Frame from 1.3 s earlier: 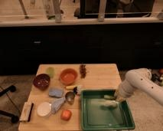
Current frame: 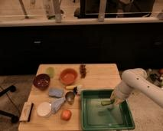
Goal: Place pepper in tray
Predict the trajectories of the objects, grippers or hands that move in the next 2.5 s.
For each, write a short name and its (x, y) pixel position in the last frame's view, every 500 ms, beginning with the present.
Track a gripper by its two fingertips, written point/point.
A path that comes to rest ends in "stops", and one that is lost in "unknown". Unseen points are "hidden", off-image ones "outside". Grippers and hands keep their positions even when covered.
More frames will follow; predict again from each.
green pepper: (108, 102) (106, 108) (105, 110) (102, 109) (101, 109) (100, 110)
robot's right gripper: (113, 102)/(112, 101) (110, 106)/(109, 105) (107, 107)/(106, 107) (105, 107)/(103, 106) (108, 110)/(98, 102) (111, 111)/(95, 100)

